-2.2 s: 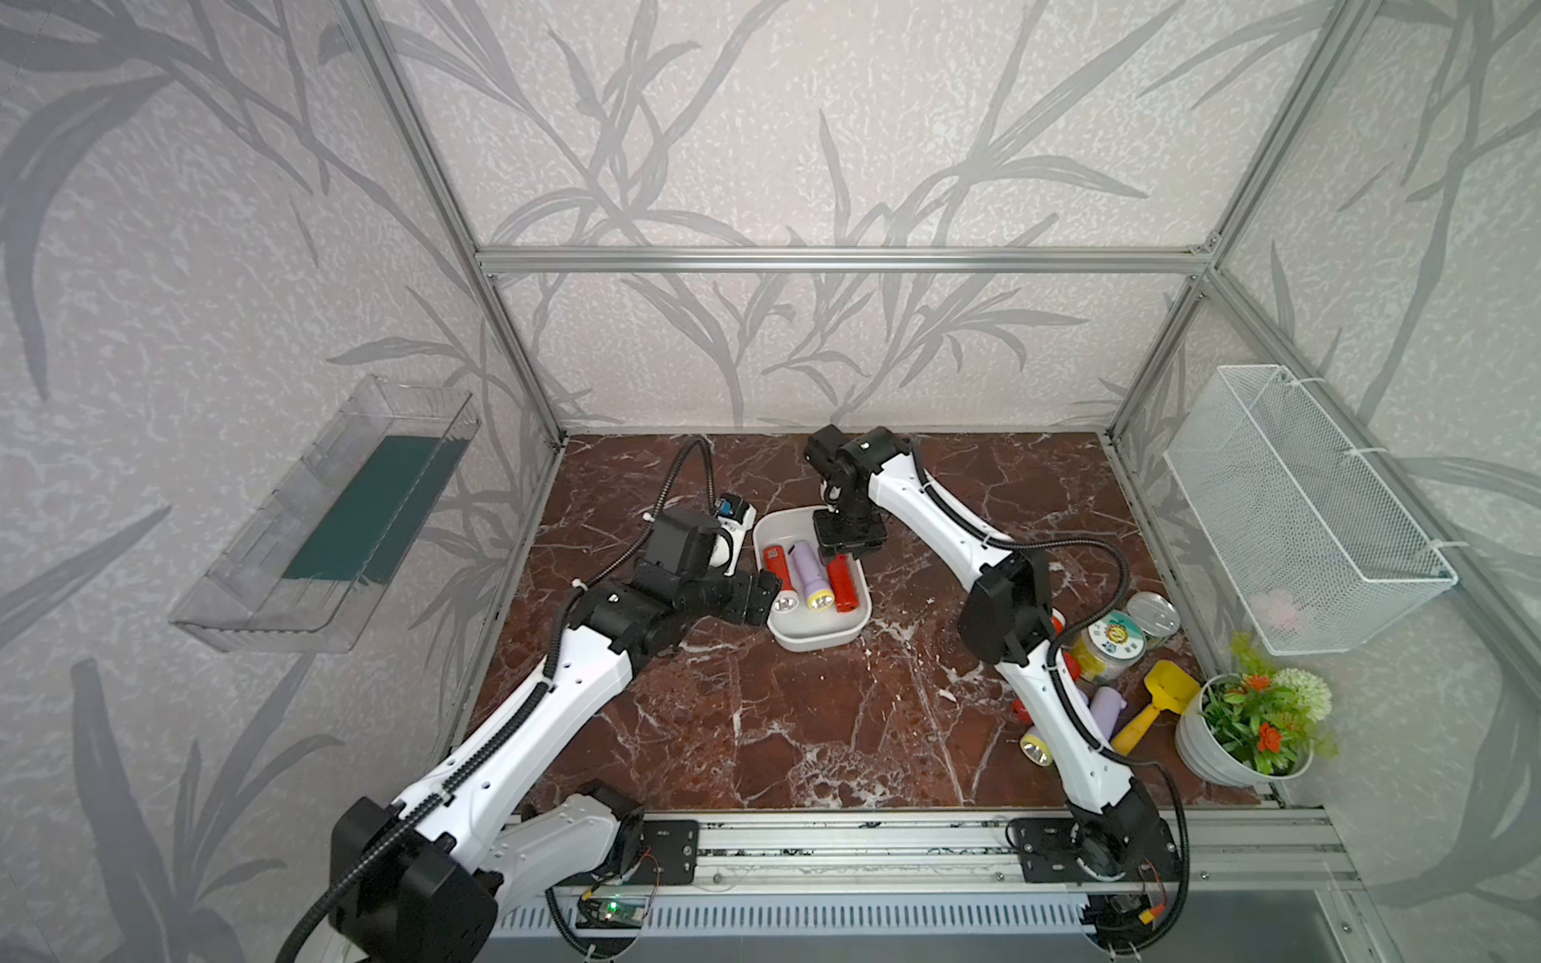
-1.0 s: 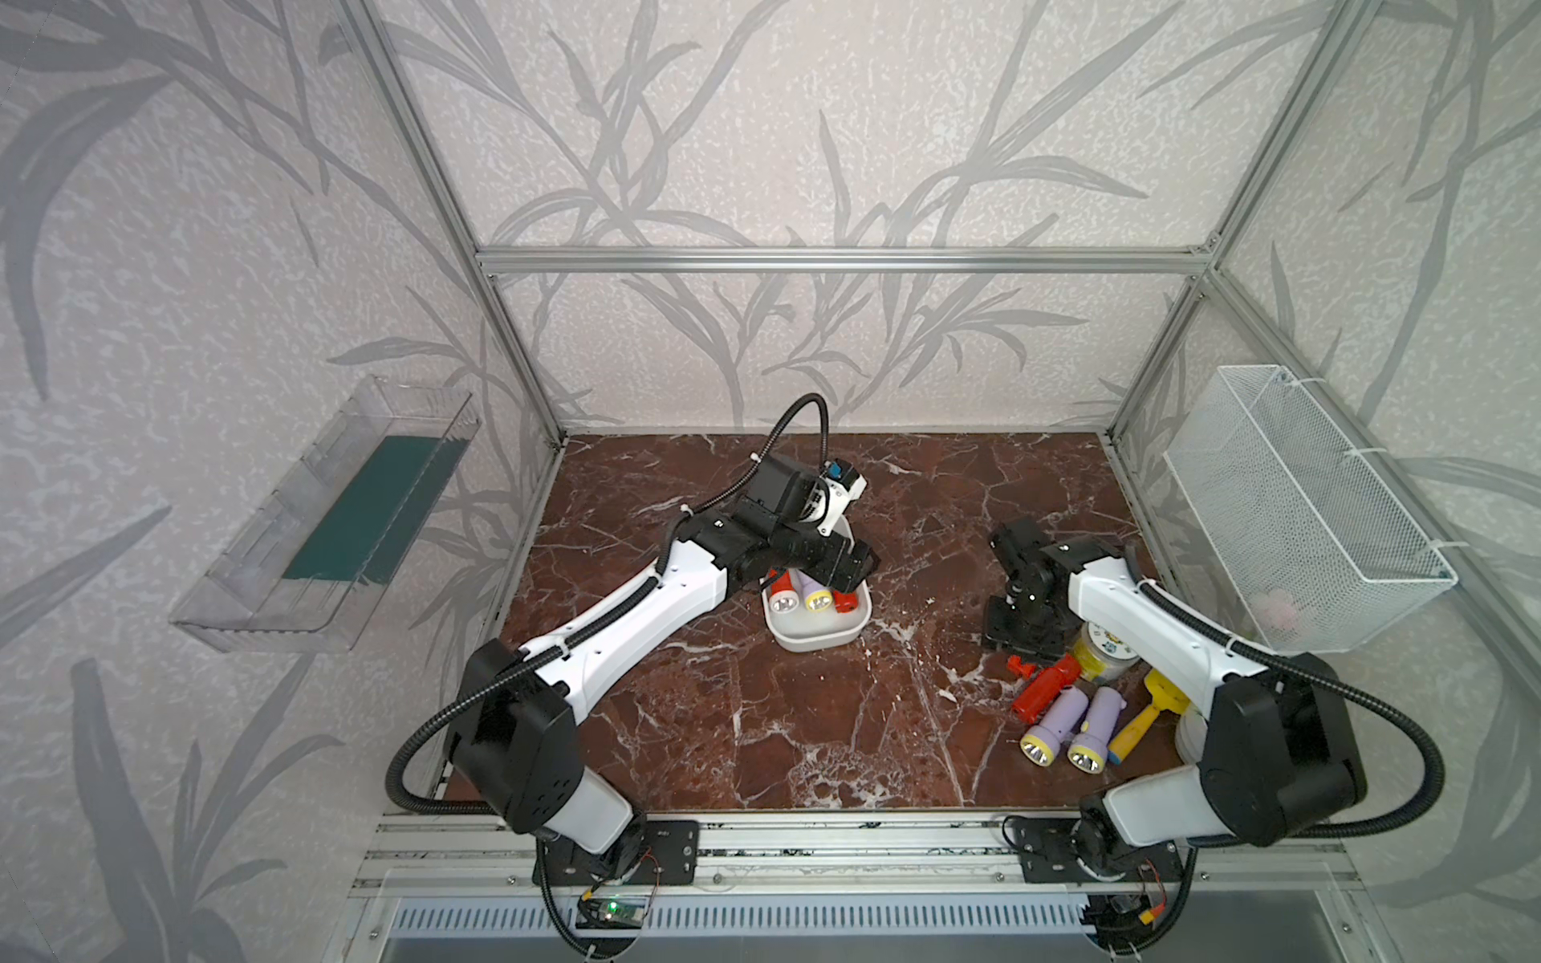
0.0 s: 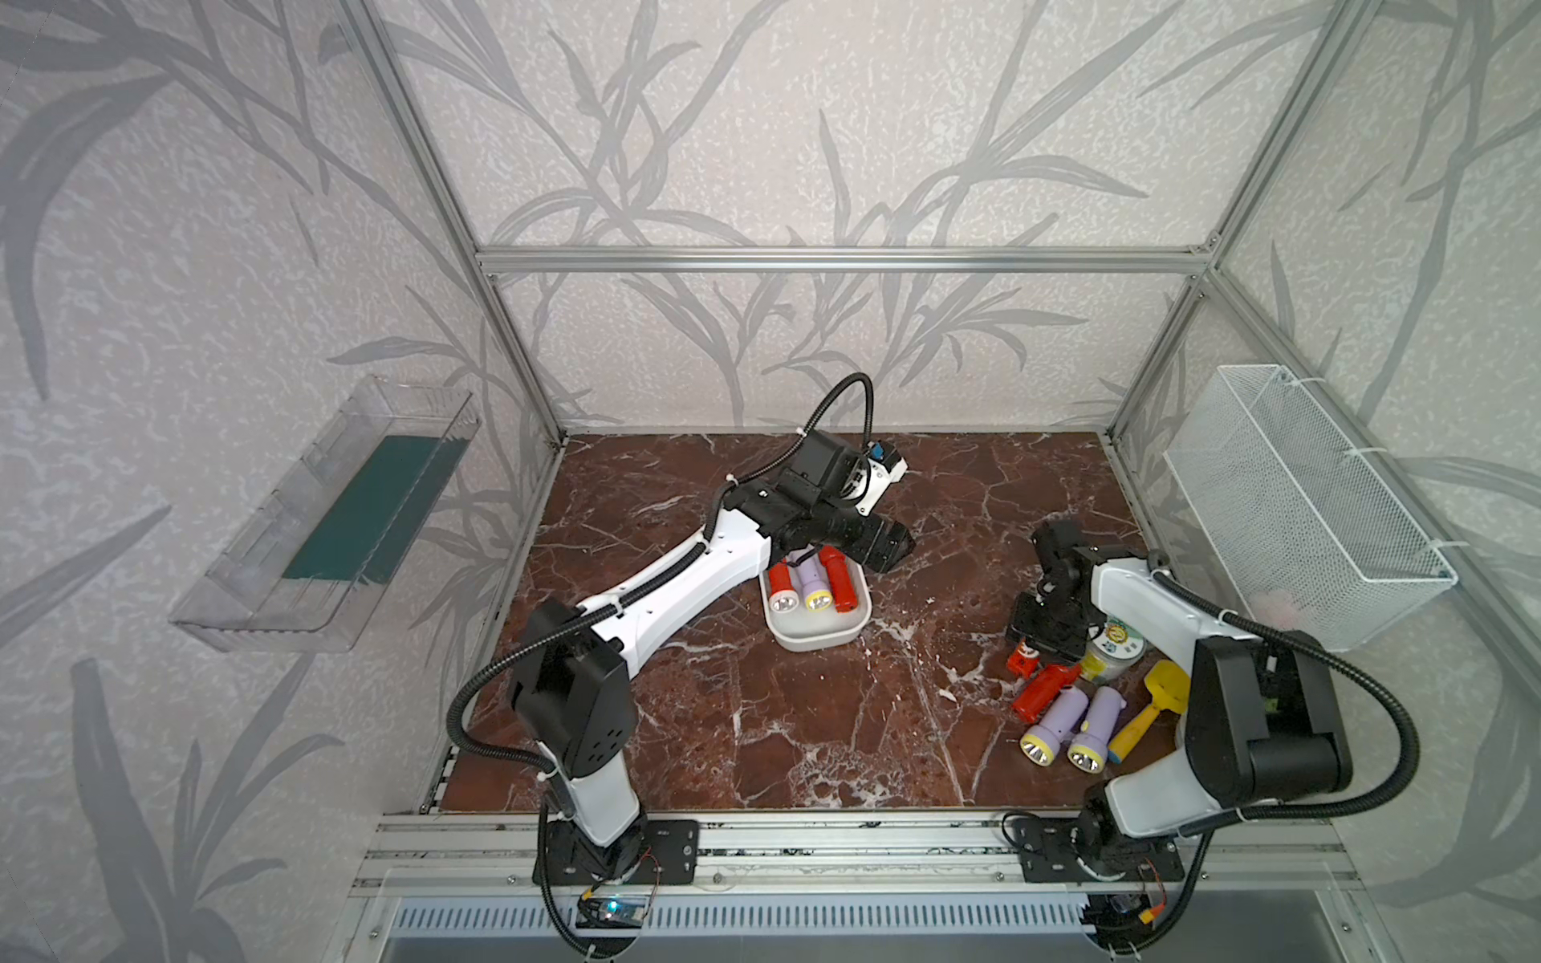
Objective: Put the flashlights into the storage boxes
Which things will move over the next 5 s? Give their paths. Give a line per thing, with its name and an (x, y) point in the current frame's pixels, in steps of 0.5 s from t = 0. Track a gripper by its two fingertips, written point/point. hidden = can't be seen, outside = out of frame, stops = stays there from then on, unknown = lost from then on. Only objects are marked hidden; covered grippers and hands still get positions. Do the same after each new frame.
red flashlight with white logo: (1035, 640) (1029, 638) (1024, 632) (1016, 613) (963, 587) (899, 559) (840, 547) (807, 554) (799, 564) stops
robot's left gripper: (872, 521)/(914, 549) (874, 517)/(917, 544) (873, 515)/(917, 542) (856, 534)/(899, 561) (813, 541)/(861, 568) (763, 559)/(816, 583) (723, 573)/(781, 593) (699, 583)/(759, 600) stops
robot's right gripper: (1008, 644)/(1039, 658) (1007, 637)/(1037, 651) (1008, 630)/(1028, 638) (1001, 614)/(1021, 623) (948, 572)/(968, 577) (881, 551)/(900, 554) (824, 543)/(843, 544) (787, 548)/(805, 547) (780, 564)/(799, 564) (773, 567)/(797, 566) (780, 538)/(807, 537)

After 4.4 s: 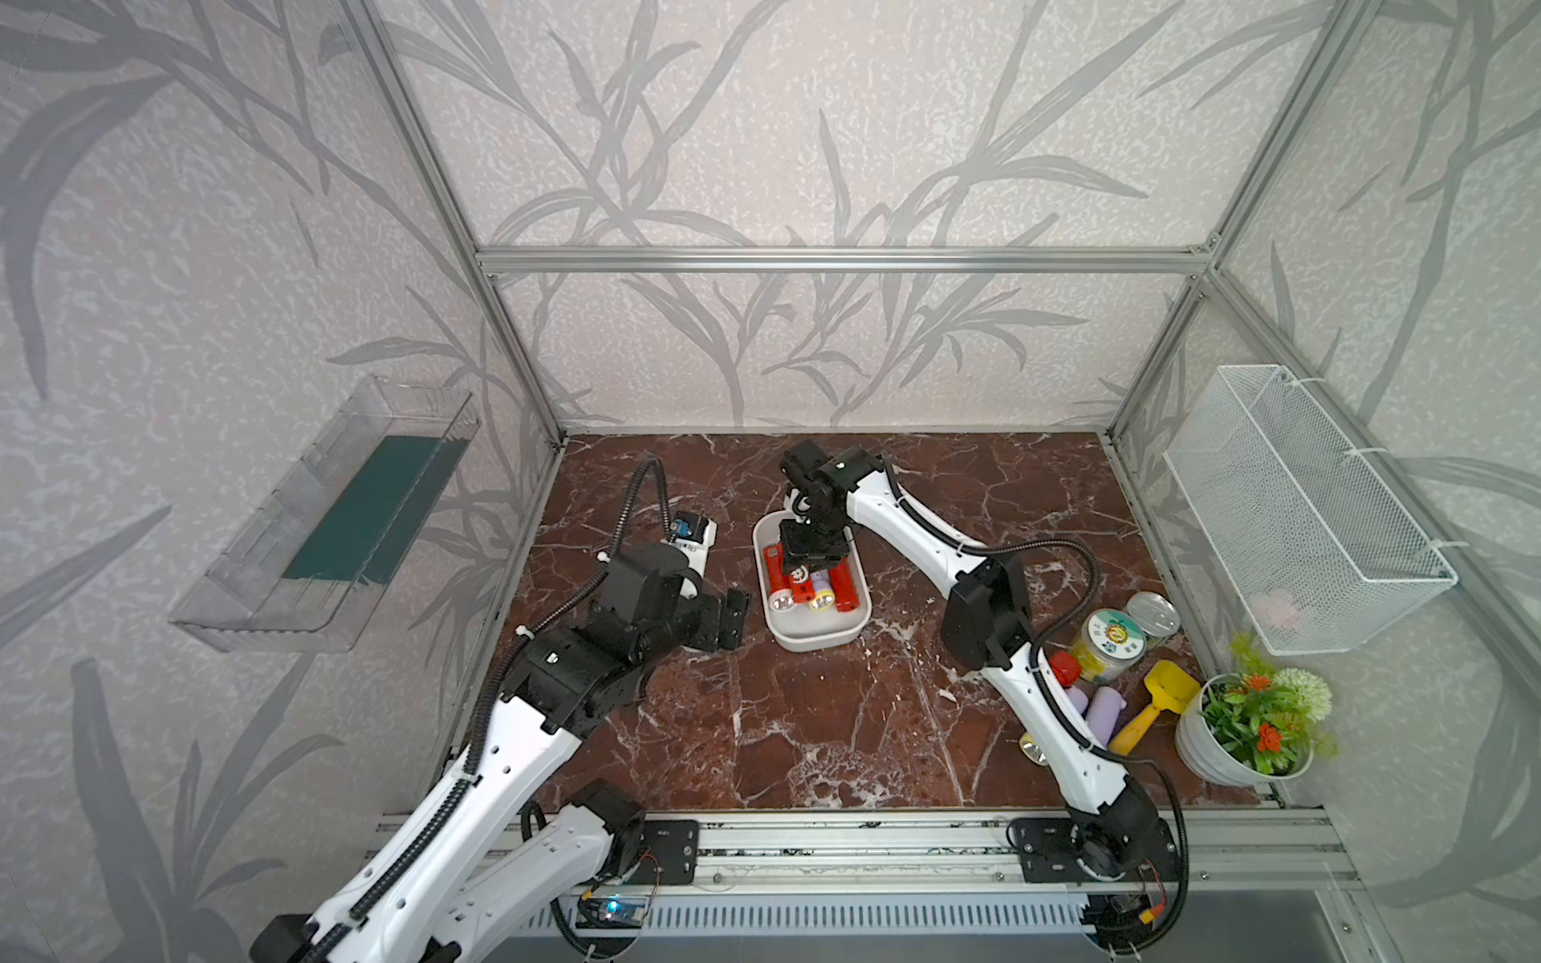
plain red flashlight: (1045, 686) (1045, 686) (1045, 686) (1045, 686) (1045, 686) (1045, 686) (1045, 686) (1045, 686) (1041, 680) (1033, 674) (1021, 633)
robot's left gripper: (690, 582)/(749, 596) (696, 587)/(754, 601) (714, 582)/(769, 596) (778, 557)/(828, 574) (829, 546)/(874, 567) (858, 540)/(902, 562) (863, 541)/(907, 565) (863, 541)/(906, 566) (855, 535)/(897, 559) (845, 533)/(888, 556) (836, 540)/(879, 561)
robot's right gripper: (777, 568)/(798, 568) (774, 550)/(801, 548) (839, 531)/(866, 530) (936, 590)/(966, 593) (989, 646)/(1023, 655) (1008, 674)/(1048, 690) (1016, 683)/(1056, 702) (1015, 684)/(1052, 702) (1013, 682)/(1042, 696) (1008, 679)/(1032, 690) (999, 634)/(1020, 643)

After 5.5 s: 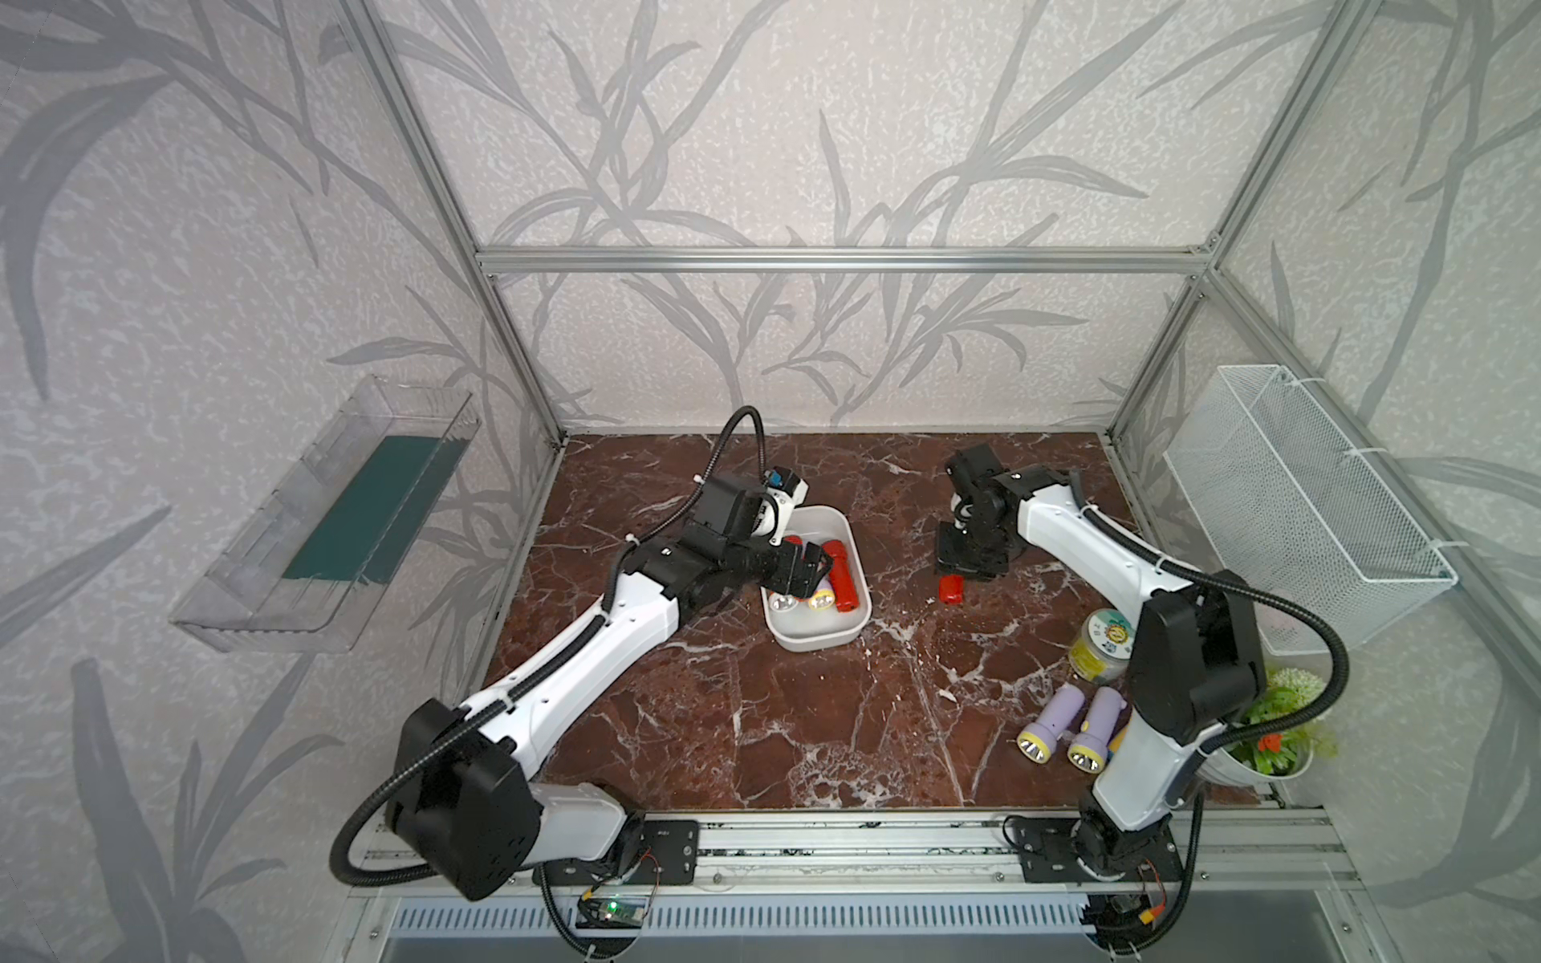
plain red flashlight: (956, 568) (848, 549) (833, 563) (831, 565) (830, 567) (826, 559) hidden hidden hidden hidden hidden
robot's left gripper: (784, 546)/(832, 565) (737, 561)/(790, 576) (715, 563)/(771, 577) (718, 566)/(773, 579) (728, 573)/(783, 588) (767, 560)/(818, 582) (838, 554)/(883, 587) (865, 561)/(906, 601) stops
robot's right gripper: (933, 570)/(954, 574) (831, 545)/(850, 543) (816, 565)/(835, 560) (814, 568)/(839, 562) (818, 553)/(854, 544) (907, 587)/(948, 586) (979, 657)/(1025, 665) (1021, 700)/(1070, 718) (1031, 709)/(1075, 733) (1023, 707)/(1057, 726) (1018, 708)/(1050, 726)

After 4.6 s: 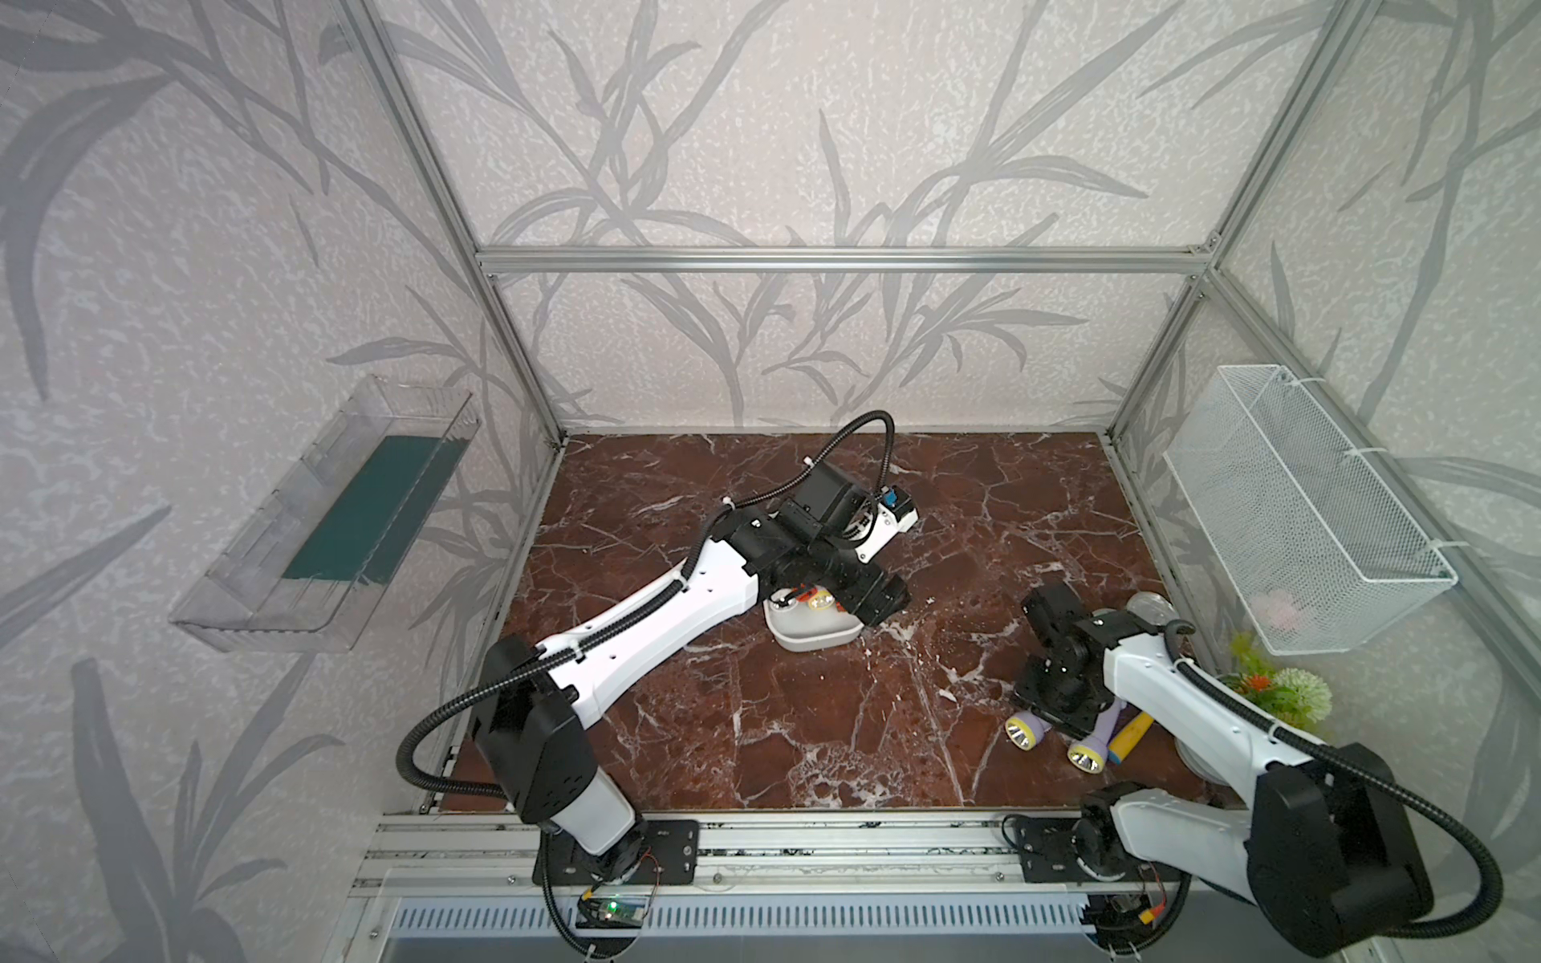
purple flashlight: (1043, 710) (1038, 708) (1008, 679) (967, 635) (925, 591) (857, 555) (822, 558) stops
robot's left gripper: (868, 563)/(908, 604) (866, 562)/(907, 603) (861, 562)/(901, 602) (828, 563)/(871, 602) (775, 568)/(823, 598) (737, 574)/(791, 597) (720, 569)/(776, 590) (709, 576)/(766, 596) (707, 577)/(765, 596) (718, 576)/(775, 595) (740, 569)/(794, 587)
robot's right gripper: (1021, 707)/(1055, 726) (1017, 708)/(1048, 726) (1016, 709)/(1039, 721) (979, 651)/(1001, 661) (911, 596)/(933, 600) (830, 546)/(850, 544) (799, 561)/(818, 555) (797, 571)/(816, 565) (796, 569)/(824, 560) (803, 550)/(834, 539) (849, 563)/(884, 550)

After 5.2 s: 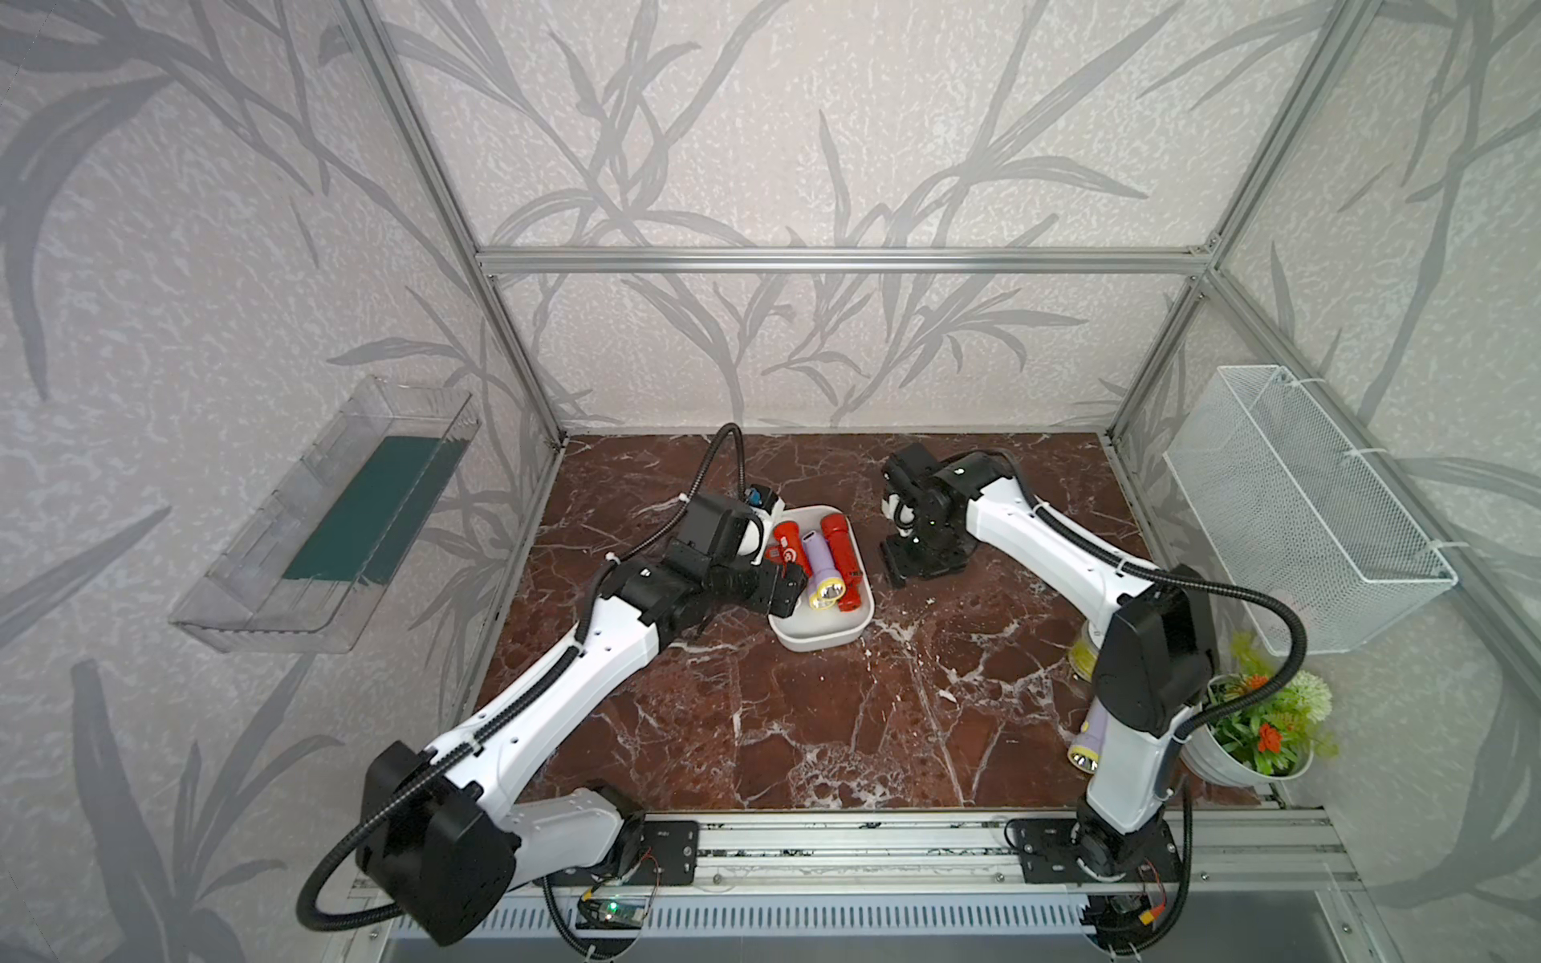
robot's left gripper: (754, 562)/(806, 580) (790, 549)/(838, 565) (786, 523)/(837, 535) (700, 533)/(760, 531) (706, 521)/(765, 521) (842, 500)/(893, 526) (852, 532)/(896, 561) (845, 575)/(888, 609) (834, 577)/(878, 611) (824, 568)/(868, 600) (819, 564)/(863, 594)
robot's right gripper: (886, 582)/(923, 573) (942, 627)/(983, 622) (928, 629)/(968, 626) (911, 600)/(966, 585) (988, 651)/(1034, 652) (1019, 685)/(1068, 700) (1034, 694)/(1086, 713) (1050, 700)/(1102, 724) (1046, 709)/(1092, 739) (1057, 720)/(1100, 750) (1041, 722)/(1076, 745)

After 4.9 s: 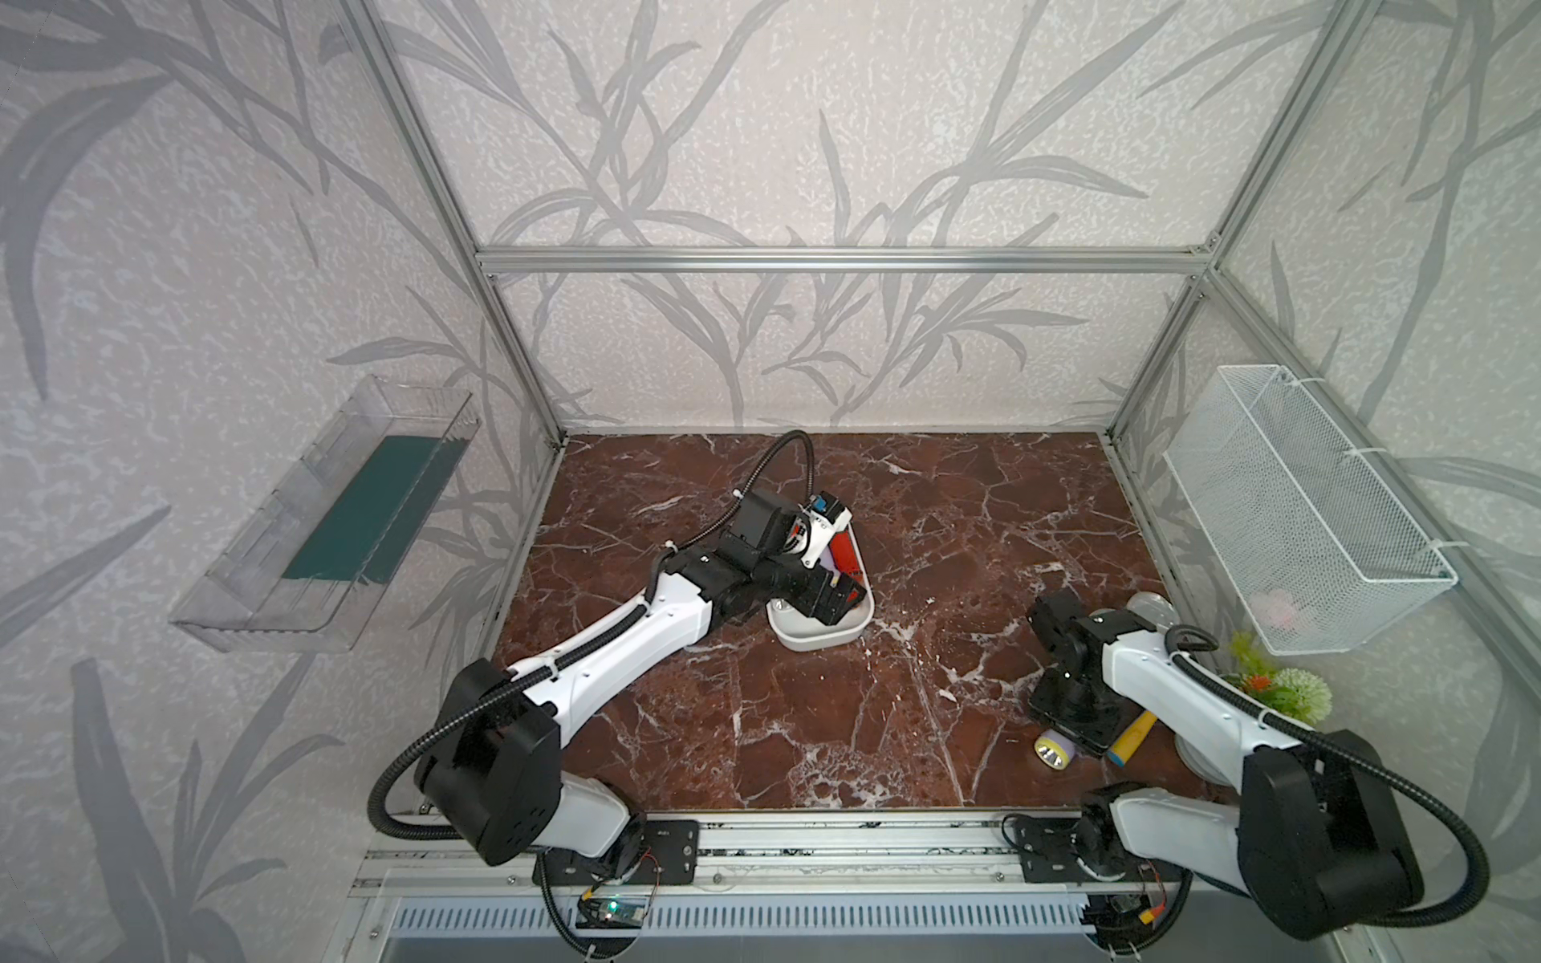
purple flashlight: (1071, 729) (1057, 717) (1043, 708) (991, 641) (913, 565) (824, 551) (796, 572) stops
robot's left gripper: (820, 565)/(864, 595) (812, 564)/(856, 592) (796, 561)/(841, 591) (769, 552)/(817, 580) (727, 560)/(782, 582) (692, 595)/(751, 610) (682, 600)/(742, 613) (683, 604)/(743, 617) (689, 600)/(748, 614) (701, 580)/(760, 593) (715, 576)/(772, 587)
robot's right gripper: (1046, 726)/(1082, 750) (1034, 721)/(1064, 740) (1025, 711)/(1049, 726) (978, 644)/(999, 653) (898, 566)/(920, 567) (810, 551)/(830, 547) (779, 573)/(798, 568) (769, 584)/(794, 577) (766, 561)/(812, 548) (838, 571)/(895, 547) (922, 609)/(983, 596)

